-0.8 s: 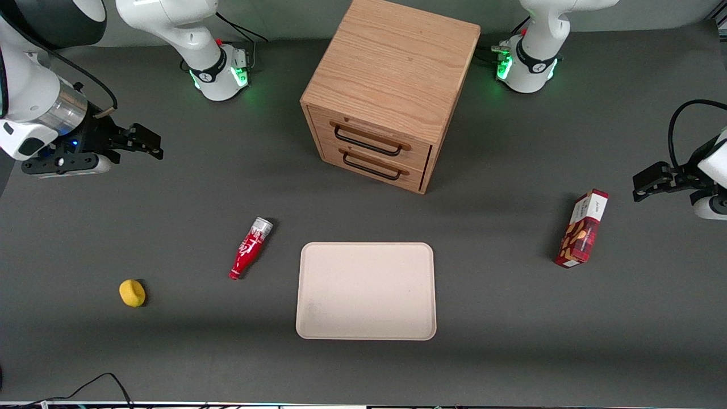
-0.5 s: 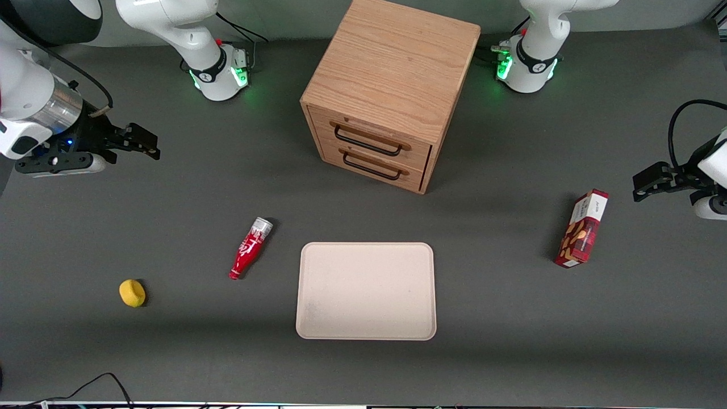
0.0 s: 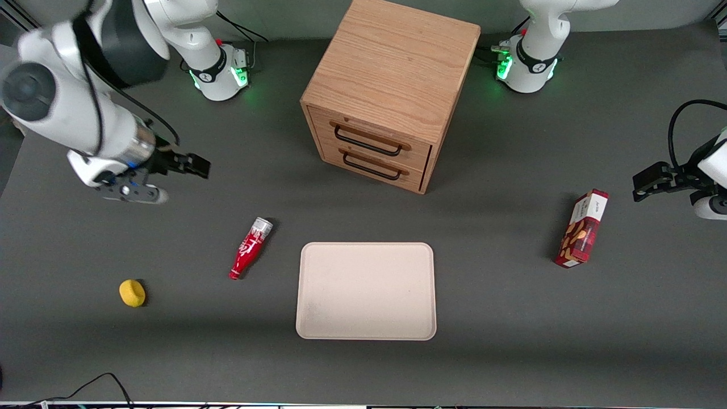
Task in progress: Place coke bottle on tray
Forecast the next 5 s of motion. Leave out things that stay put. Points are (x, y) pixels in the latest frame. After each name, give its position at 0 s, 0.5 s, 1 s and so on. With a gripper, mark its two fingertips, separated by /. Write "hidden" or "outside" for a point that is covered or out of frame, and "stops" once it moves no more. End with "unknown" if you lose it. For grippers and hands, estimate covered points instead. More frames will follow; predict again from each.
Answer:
red coke bottle: (251, 248) (251, 248) (251, 248) (250, 248) (238, 240) (211, 220) (166, 187) (190, 199) (271, 259) (307, 286) (315, 291)
gripper: (170, 172)/(207, 176) (217, 211)/(247, 220) (234, 232)/(260, 243) (239, 236)/(264, 247) (245, 240)/(259, 247) (226, 232)/(241, 240) (158, 175)/(179, 181) (157, 179)/(181, 181) (266, 255)/(286, 252) (300, 282)/(318, 280) (307, 285)/(325, 283)

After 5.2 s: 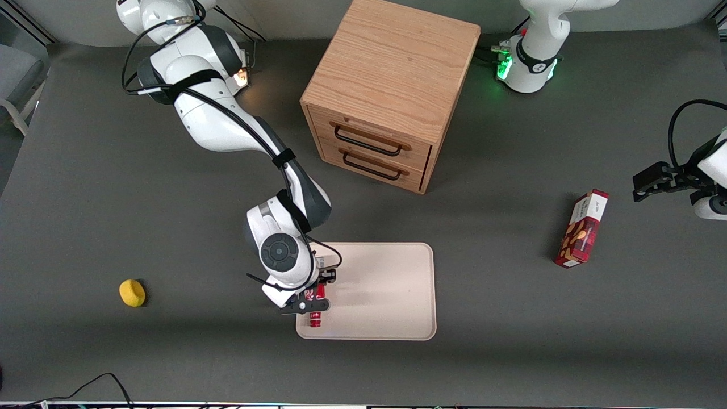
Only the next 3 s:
gripper: (307, 285)/(325, 283) (301, 288)/(325, 286) (296, 289)/(328, 287) (296, 289)/(327, 287) (296, 289)/(327, 287) (287, 282)/(321, 281) (217, 244)/(255, 243)

